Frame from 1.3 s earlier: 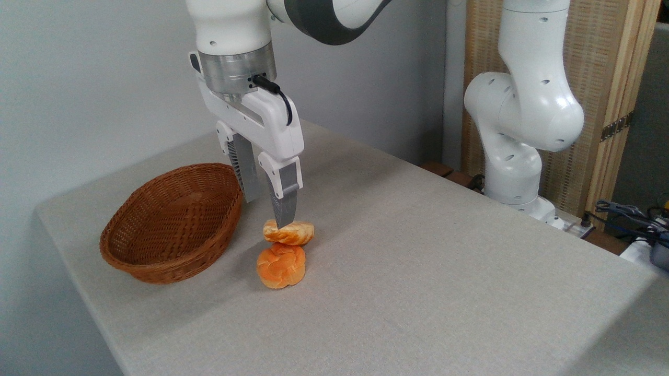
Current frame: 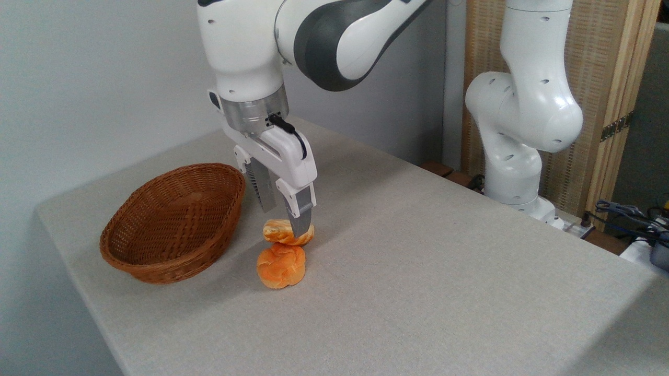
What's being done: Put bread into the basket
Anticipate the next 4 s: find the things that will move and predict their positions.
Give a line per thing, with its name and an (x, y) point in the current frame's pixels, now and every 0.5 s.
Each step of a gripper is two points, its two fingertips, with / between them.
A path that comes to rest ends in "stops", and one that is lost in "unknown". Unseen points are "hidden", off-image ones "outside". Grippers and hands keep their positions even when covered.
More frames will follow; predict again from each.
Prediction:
triangular golden pastry bread: (289, 232) (287, 232) (286, 232) (284, 232) (260, 205) (207, 182) (178, 213) (178, 241) (179, 242)
robot gripper: (267, 212)/(298, 237) (263, 221)/(290, 243) (260, 230)/(282, 248) (260, 233)/(279, 249) (236, 202)/(253, 217) (184, 179)/(200, 193) (148, 172)/(174, 195) (161, 190)/(196, 217) (180, 207)/(216, 233)

